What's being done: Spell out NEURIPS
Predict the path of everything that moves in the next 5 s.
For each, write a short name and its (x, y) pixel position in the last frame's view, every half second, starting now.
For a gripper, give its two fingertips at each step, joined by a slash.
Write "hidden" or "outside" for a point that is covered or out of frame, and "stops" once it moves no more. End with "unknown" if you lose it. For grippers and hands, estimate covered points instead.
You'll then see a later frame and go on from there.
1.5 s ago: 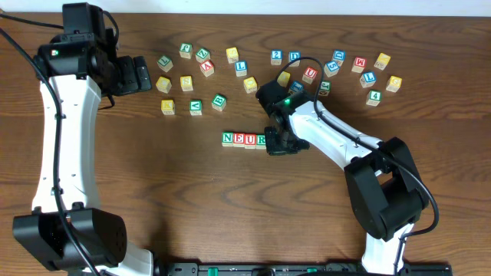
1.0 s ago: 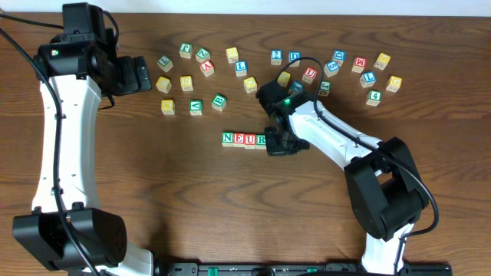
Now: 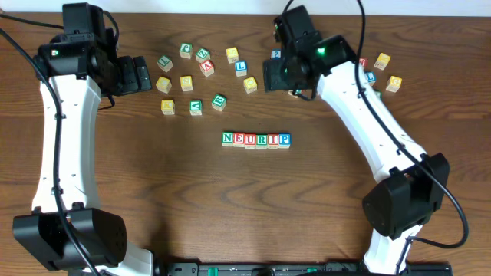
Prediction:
yellow S block: (186, 84) (186, 84) (186, 84) (186, 84) (186, 84) (186, 84) (186, 84) (187, 84) (188, 82) (205, 78) (268, 101)
robot's left gripper: (99, 89)/(142, 81) (99, 89)/(142, 81) (99, 85)/(141, 76) (127, 76)/(160, 64) (160, 65)/(189, 60) (170, 75)/(193, 70) (173, 82)/(195, 78) (178, 82)/(191, 79) (180, 81)/(188, 79) (195, 68)/(205, 67) (269, 95)/(279, 97)
robot's right gripper: (267, 79)/(293, 78) (269, 71)/(299, 71) (314, 74)/(346, 78) (334, 71)/(369, 78) (334, 75)/(369, 81) (334, 76)/(370, 83) (334, 77)/(370, 84) (334, 77)/(370, 84) (333, 77)/(371, 84) (341, 64)/(379, 71) (388, 57)/(426, 73)

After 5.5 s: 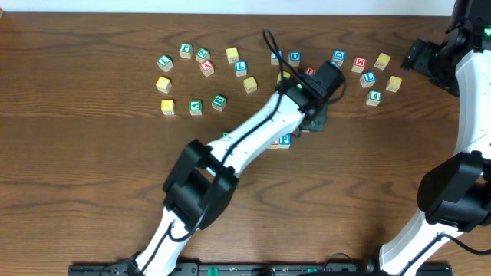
yellow S block: (305, 126) (306, 136) (303, 139) stops
robot's left gripper: (301, 118)/(310, 119) (302, 129)/(311, 129) (298, 133)/(309, 133) (297, 135)/(308, 135) (295, 135)/(310, 135) (279, 92)/(299, 94) (169, 63)/(191, 59) (150, 71)/(170, 66) stops
robot's right gripper: (409, 65)/(447, 84) (409, 66)/(446, 85) (408, 68)/(445, 87) (408, 69)/(445, 88) (407, 69)/(444, 88) (399, 70)/(436, 88) (349, 94)/(371, 100) (307, 122)/(313, 122) (306, 127)/(306, 127) (304, 129)/(304, 129) (301, 129)/(301, 129)

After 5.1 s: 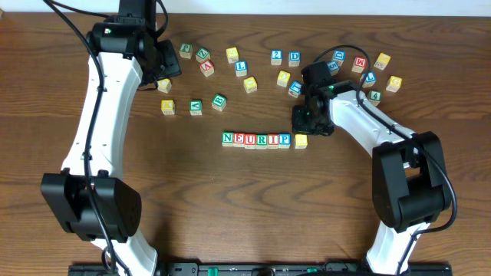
yellow S block: (301, 141) (301, 141) (300, 141) (296, 141) (294, 140) (291, 140) stops
robot's left gripper: (151, 73)/(171, 67) (151, 73)/(171, 67) (151, 72)/(171, 67) (151, 72)/(171, 67) (151, 72)/(171, 67) (151, 72)/(171, 67) (150, 71)/(170, 66) (90, 67)/(113, 56) (72, 79)/(114, 57) stops
robot's right gripper: (302, 129)/(302, 129) (315, 135)/(315, 135) (308, 139)/(308, 139) (303, 139)/(303, 139) (301, 135)/(301, 135) (297, 136)/(297, 136) (304, 126)/(307, 126) (339, 94)/(353, 97) (354, 83)/(396, 92) (355, 83)/(397, 92) (360, 67)/(402, 75)

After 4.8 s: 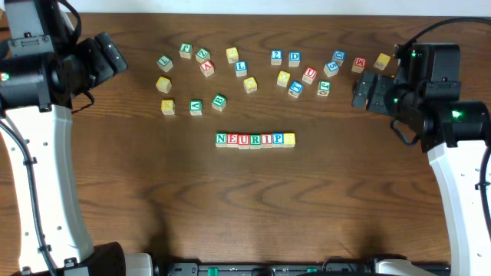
robot's left gripper: (72, 79)/(114, 57) (72, 79)/(114, 56) (72, 79)/(114, 56) (72, 79)/(114, 57) (72, 79)/(114, 57) (72, 79)/(114, 57) (67, 72)/(110, 50) (79, 104)/(123, 89) (103, 151)/(142, 139) (109, 161)/(147, 151) (111, 163)/(149, 153)
robot's right gripper: (355, 85)/(397, 94) (366, 86)/(410, 91) (365, 145)/(406, 150) (360, 154)/(399, 158) stops

